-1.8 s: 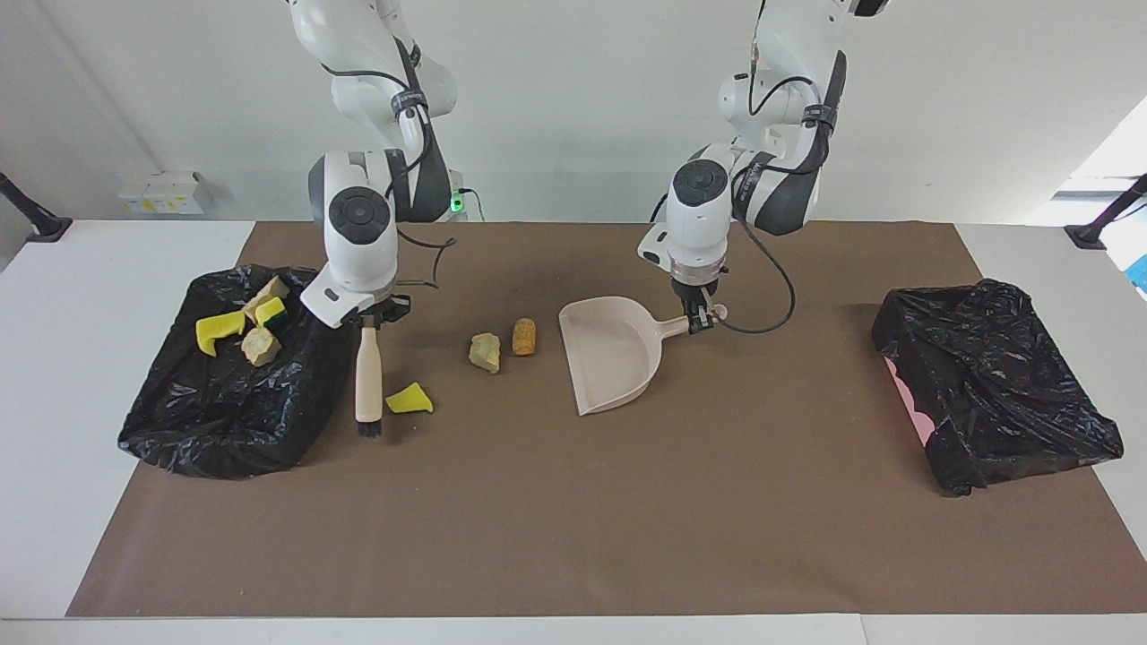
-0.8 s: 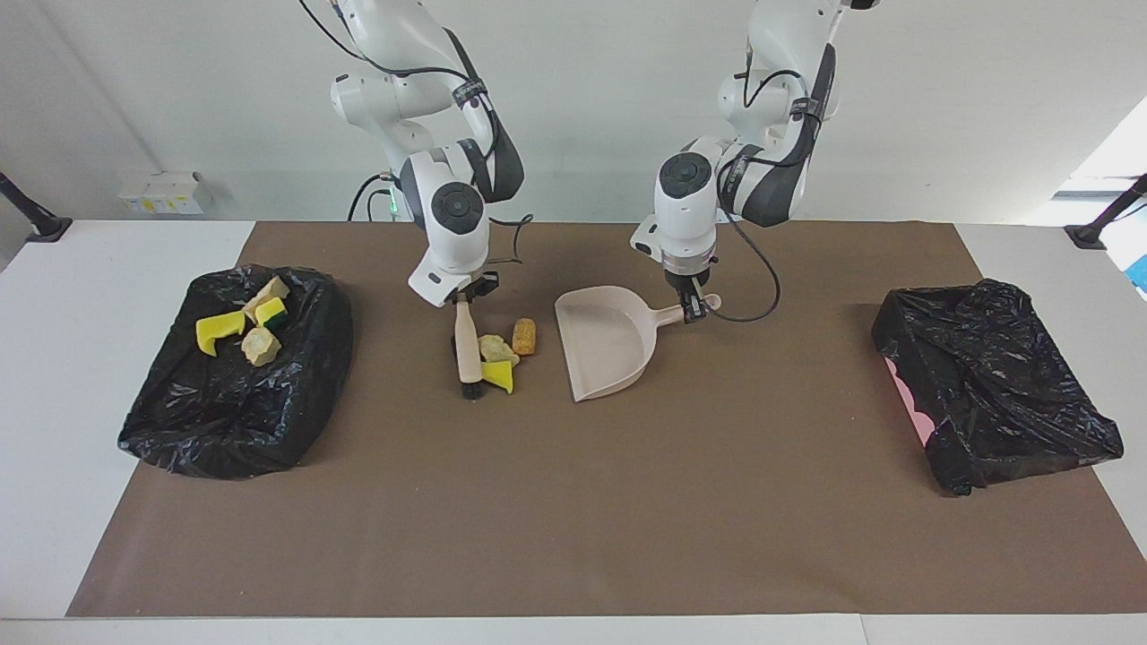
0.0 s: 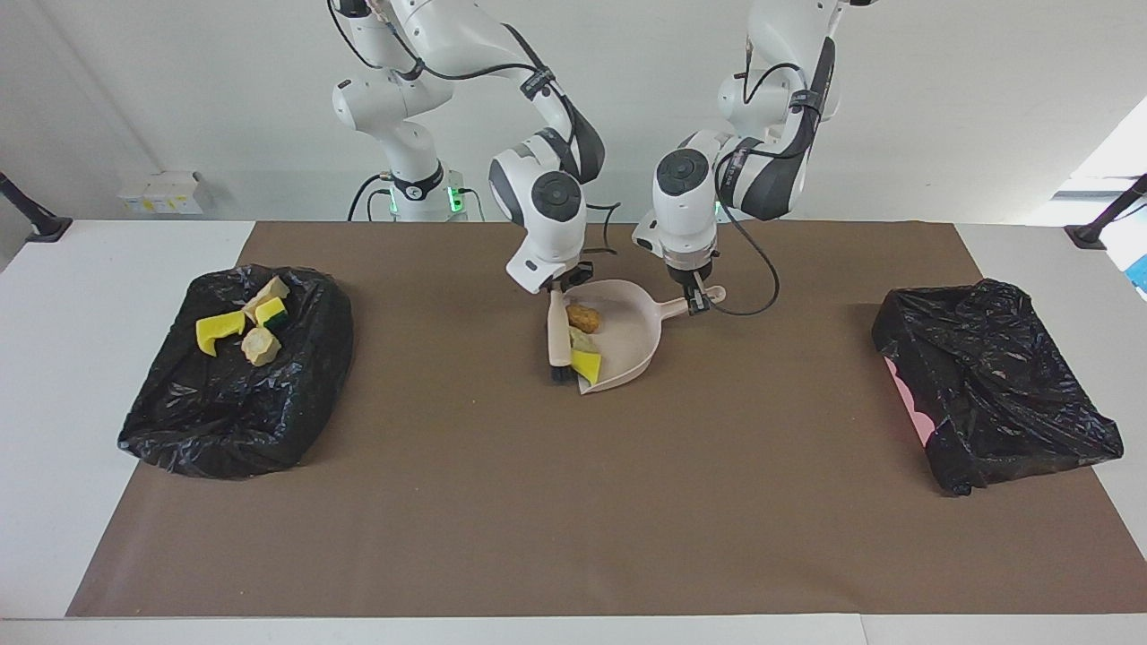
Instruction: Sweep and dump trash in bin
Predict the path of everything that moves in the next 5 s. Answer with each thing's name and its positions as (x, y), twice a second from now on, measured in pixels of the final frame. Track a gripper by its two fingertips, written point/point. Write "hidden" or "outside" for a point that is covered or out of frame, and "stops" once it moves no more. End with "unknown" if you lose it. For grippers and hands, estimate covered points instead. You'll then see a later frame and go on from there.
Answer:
beige hand brush: (559, 331) (571, 331) (547, 307) (537, 286) (574, 283) (622, 290) (618, 290) (616, 286) stops
beige dustpan: (618, 331) (622, 331) (652, 335) (690, 331) (795, 313) (973, 290) (1015, 296) (1044, 307) (1058, 308) (1046, 284) (960, 314)
yellow sponge piece: (586, 366) (606, 362) (637, 365) (674, 362) (785, 344) (980, 320) (1018, 326) (1034, 342) (1012, 355) (998, 353) (1000, 353)
pale tan chunk: (581, 340) (606, 337) (637, 339) (674, 335) (782, 316) (964, 292) (1002, 297) (999, 323) (967, 354) (955, 362) hidden
orange-brown nugget: (582, 319) (622, 316) (654, 317) (692, 313) (794, 292) (966, 266) (1005, 272) (984, 293) (938, 321) (932, 331) hidden
robot's left gripper: (690, 301)/(695, 314) (693, 303)/(698, 316) (722, 309)/(727, 322) (823, 289)/(829, 303) (946, 268)/(959, 281) (1064, 243)/(1079, 255) (1132, 242)/outside outside outside outside (1030, 225)/(1049, 235)
robot's right gripper: (580, 286)/(593, 285) (567, 286)/(579, 286) (527, 252)/(540, 252) (552, 235)/(565, 235) (603, 249)/(615, 249) (609, 253)/(621, 253) (596, 246)/(631, 246) (576, 232)/(623, 231) (519, 243)/(571, 236) (442, 260)/(501, 251) (347, 268)/(413, 261)

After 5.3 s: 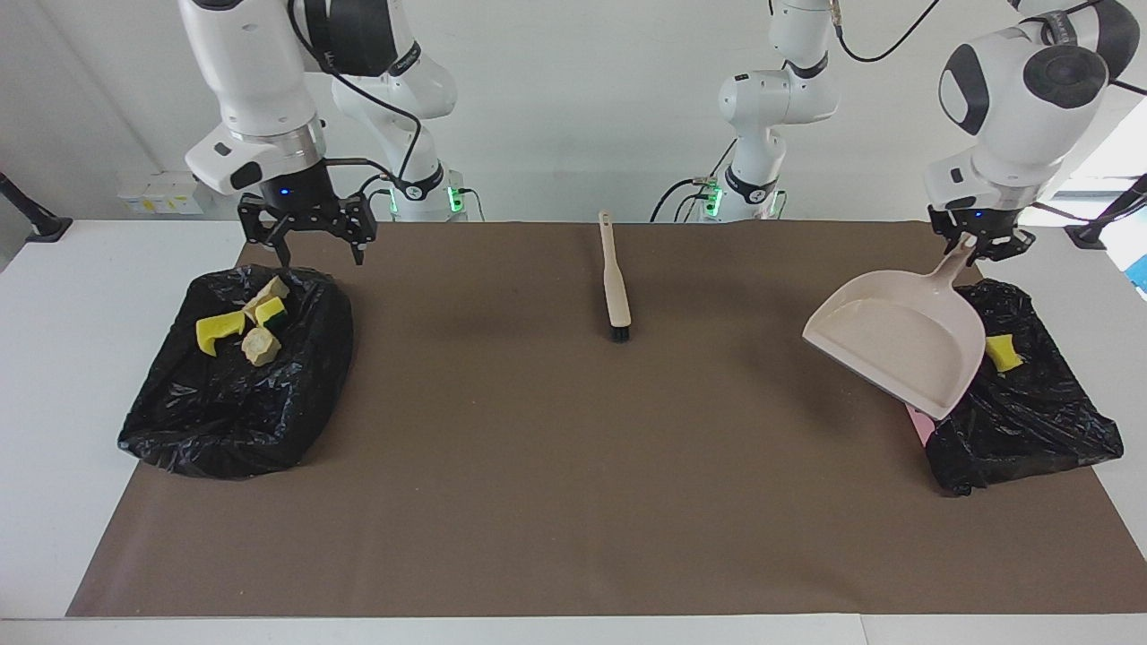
beige dustpan: (901, 337) (807, 377) (697, 426) (668, 452) (648, 464) (631, 473) stops
robot's left gripper: (959, 249)/(978, 258) (824, 289)/(842, 295) (703, 337)/(721, 340) (657, 364)/(675, 367) (633, 384)/(650, 386) (625, 387)/(642, 389) (619, 383)/(660, 386) (691, 352)/(748, 354) (796, 285)/(857, 290) (882, 229)/(948, 237) (895, 213)/(961, 221)
robot's right gripper: (290, 263)/(358, 262) (254, 255)/(315, 256) (256, 245)/(320, 245) stops

